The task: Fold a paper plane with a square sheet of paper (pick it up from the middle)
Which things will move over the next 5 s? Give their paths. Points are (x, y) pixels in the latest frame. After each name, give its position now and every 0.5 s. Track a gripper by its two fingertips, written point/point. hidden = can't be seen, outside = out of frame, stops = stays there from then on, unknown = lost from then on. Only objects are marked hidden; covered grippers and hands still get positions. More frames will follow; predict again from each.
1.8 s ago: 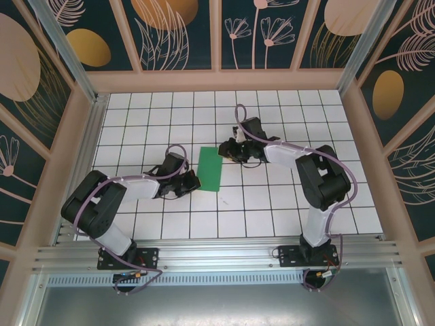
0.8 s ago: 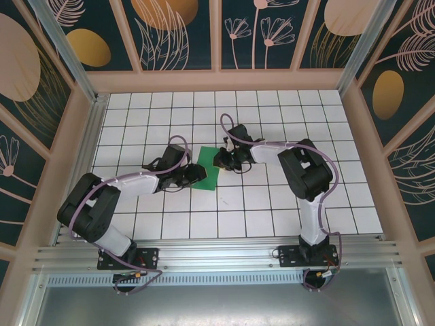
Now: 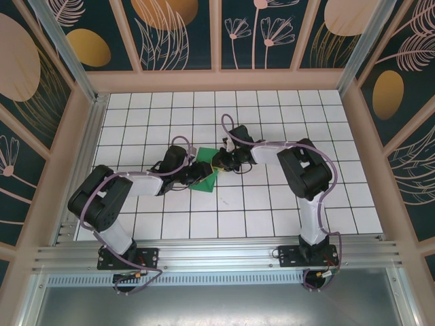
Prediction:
robot's left gripper: (209, 174)/(213, 171) (208, 174)/(210, 172) (207, 174)/(209, 173) (207, 174)/(209, 173) (207, 176)/(209, 174) (206, 177)/(209, 174) (202, 179)/(207, 176) stops

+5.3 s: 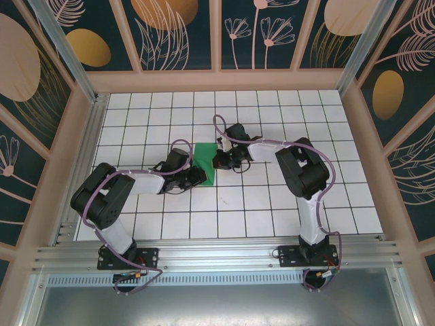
robot's left gripper: (203, 180)/(206, 178) (204, 173)/(207, 172) (208, 174)/(210, 173) (209, 175)/(211, 173) (209, 176)/(211, 174) (208, 177)/(210, 175) (209, 176)/(211, 175) (210, 174)/(212, 172) (209, 177)/(212, 176) stops

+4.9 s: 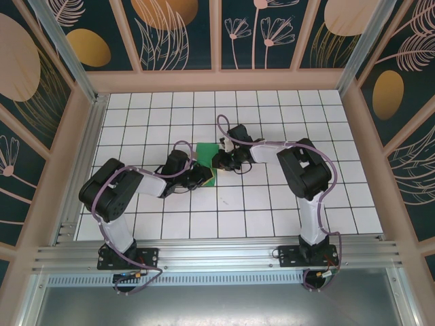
robot's right gripper: (213, 166)/(216, 167) (212, 166)/(216, 167) (212, 166)/(216, 167) (212, 166)/(216, 167) (216, 157)/(219, 158) (214, 168)/(215, 168) (214, 171)/(214, 171) stops

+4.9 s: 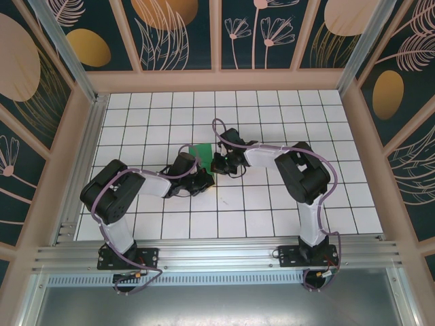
robot's left gripper: (214, 184)/(215, 183) (202, 166)/(203, 166) (202, 170)/(203, 170) (202, 170)/(202, 170) (202, 170)/(202, 170) (202, 170)/(202, 170) (199, 169)/(200, 169) (192, 161)/(194, 159) (181, 151)/(184, 149) (199, 161)/(201, 160) (198, 166)/(199, 165)
robot's right gripper: (213, 171)/(213, 171) (212, 171)/(213, 171) (212, 171)/(213, 171) (212, 171)/(213, 171) (210, 162)/(211, 163) (210, 178)/(210, 178) (210, 179)/(211, 179) (210, 179)/(211, 179) (210, 179)/(210, 179) (210, 175)/(211, 175) (210, 181)/(211, 181)

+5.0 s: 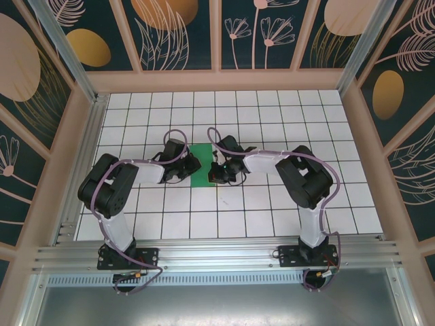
robot's left gripper: (198, 166)/(199, 165) (197, 166)/(199, 165) (190, 155)/(198, 149) (187, 171)/(197, 163) (194, 172)/(202, 166) (198, 170)/(204, 165) stops
robot's right gripper: (210, 181)/(211, 181) (220, 189)/(220, 189) (213, 161)/(220, 162) (210, 166)/(214, 166) (213, 163)/(214, 163) (215, 166)/(215, 166) (216, 164)/(217, 165) (216, 164)/(217, 164) (216, 162)/(219, 164) (210, 159)/(215, 161) (209, 160)/(214, 161)

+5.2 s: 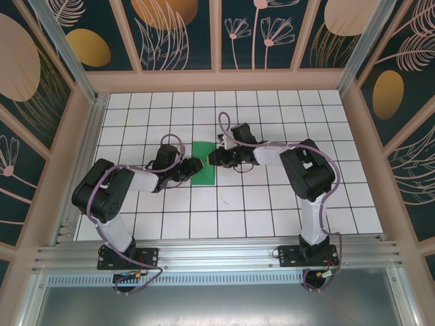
green folded paper: (203, 163) (203, 163) (205, 162) (205, 162) (206, 162) (198, 152) (178, 152) (170, 154) (182, 155) (194, 156) (196, 156)
robot's left gripper: (197, 170)/(203, 166) (197, 170)/(204, 165) (198, 170)/(204, 164) (200, 167)/(206, 162) (203, 164)/(205, 163) (197, 155)/(197, 155) (168, 139)/(169, 139) (184, 156)/(184, 156) (198, 163)/(202, 164) (211, 142)/(224, 144) (171, 153)/(188, 146)
robot's right gripper: (208, 162)/(212, 163) (209, 163)/(210, 163) (214, 163)/(215, 164) (214, 163)/(215, 164) (214, 165)/(216, 166) (223, 146)/(232, 150) (241, 140)/(256, 147) (253, 137)/(268, 146) (256, 136)/(271, 146) (252, 139)/(266, 148) (210, 164)/(224, 170)

